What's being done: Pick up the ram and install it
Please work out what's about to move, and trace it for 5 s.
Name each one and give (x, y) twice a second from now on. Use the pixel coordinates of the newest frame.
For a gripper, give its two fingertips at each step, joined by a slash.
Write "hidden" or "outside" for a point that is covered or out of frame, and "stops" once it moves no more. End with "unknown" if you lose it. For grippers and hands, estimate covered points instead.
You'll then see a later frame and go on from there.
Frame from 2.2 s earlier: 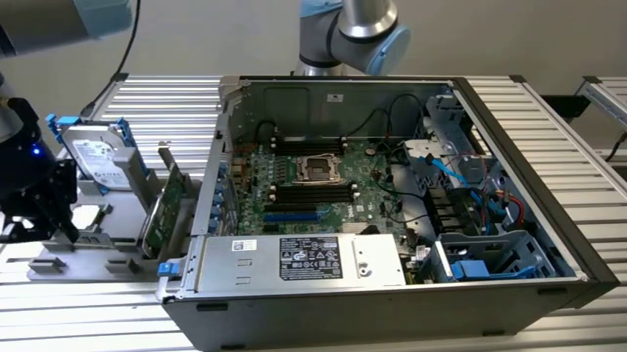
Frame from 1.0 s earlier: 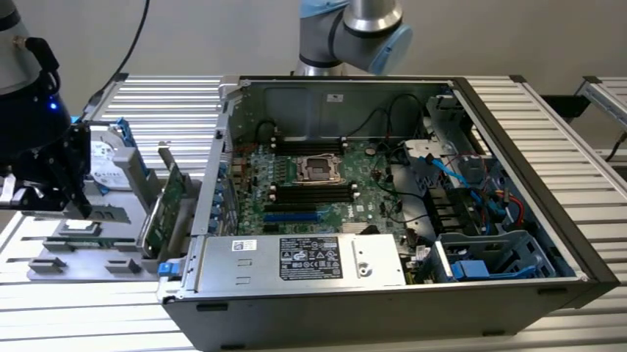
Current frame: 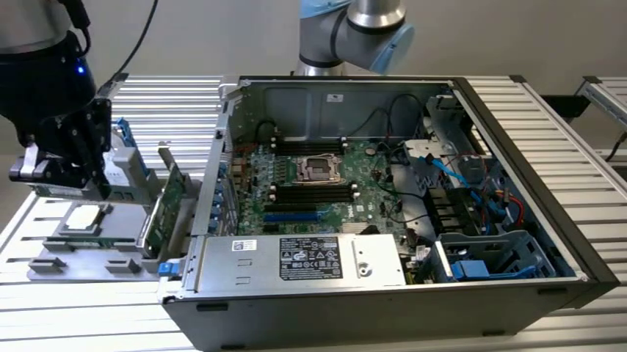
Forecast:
green RAM stick: (92, 192) (103, 186) (115, 181) (126, 175) (138, 169) (151, 164) (166, 160) (184, 157) (202, 154) (217, 149) (228, 146)
gripper: (100, 193)/(98, 196) (112, 188)/(111, 191) (124, 182)/(122, 185) (135, 176)/(134, 179) (148, 170)/(147, 173) (164, 166)/(162, 168) (179, 162)/(178, 164) (196, 159)/(196, 162) (215, 156)/(214, 158) (229, 151)/(229, 154) (238, 149)/(237, 151)

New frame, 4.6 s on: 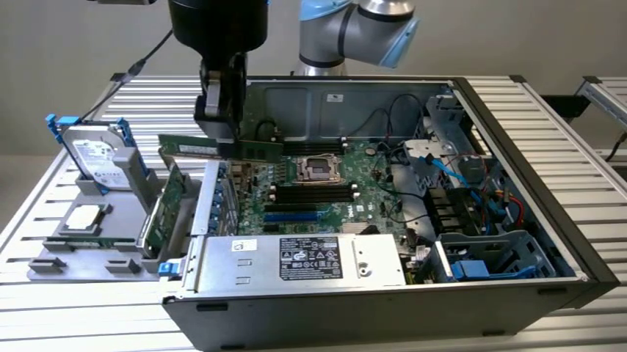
green RAM stick: (220, 149) (230, 146) (239, 143) (248, 141) (256, 138) (265, 136) (271, 134) (277, 132) (283, 130) (290, 128) (296, 125)
gripper: (231, 151)/(231, 154) (240, 148)/(239, 151) (249, 146)/(248, 148) (257, 143)/(257, 145) (265, 140)/(265, 142) (272, 137)/(272, 140) (278, 135)/(278, 138) (283, 134)/(283, 136) (291, 132)/(291, 135) (297, 131)/(297, 133) (303, 128)/(303, 130)

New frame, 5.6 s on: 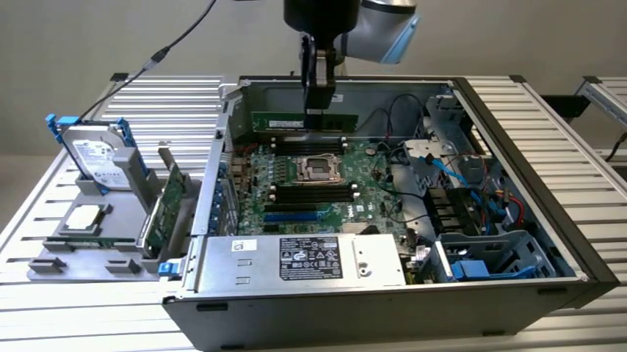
green RAM stick: (305, 122) (308, 121) (310, 119) (313, 118) (315, 117) (317, 116) (318, 115) (320, 114) stops
gripper: (312, 124)/(312, 126) (315, 121)/(316, 123) (318, 120)/(318, 122) (319, 119)/(319, 120) (321, 117)/(321, 119) (322, 116)/(322, 118) (323, 115)/(324, 117) (324, 114)/(325, 116) stops

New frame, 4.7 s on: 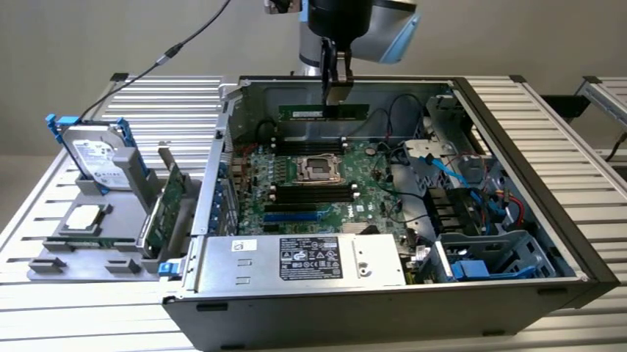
green RAM stick: (324, 112) (324, 112) (323, 112) (323, 113) (322, 114) (318, 119) (317, 130) (317, 140) (317, 145) (319, 148) (321, 153)
gripper: (328, 113)/(329, 115) (328, 113)/(329, 115) (328, 113)/(329, 115) (328, 113)/(329, 115) (328, 114)/(329, 116) (323, 119)/(323, 121) (322, 130)/(323, 131) (323, 140)/(323, 142) (323, 145)/(324, 147) (323, 148)/(323, 150) (327, 153)/(328, 155)

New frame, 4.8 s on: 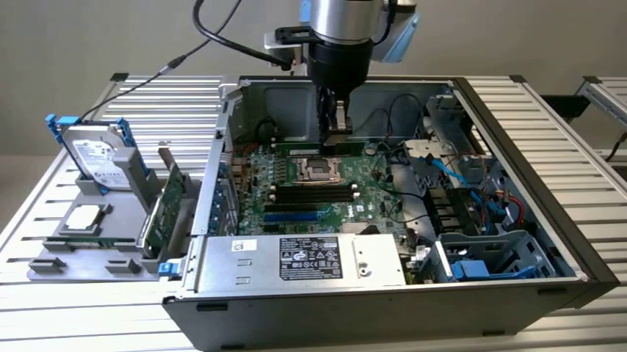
green RAM stick: (320, 151) (322, 155) (323, 160) (323, 163) (320, 167) (318, 171) (317, 175) (317, 179) (316, 182) stops
gripper: (325, 151)/(326, 153) (329, 155)/(329, 157) (329, 159)/(329, 161) (328, 163)/(328, 165) (324, 167)/(325, 169) (323, 171)/(323, 173) (322, 175)/(322, 177) (321, 179)/(322, 181) (321, 182)/(321, 184) (321, 186)/(321, 188) (320, 187)/(321, 189)

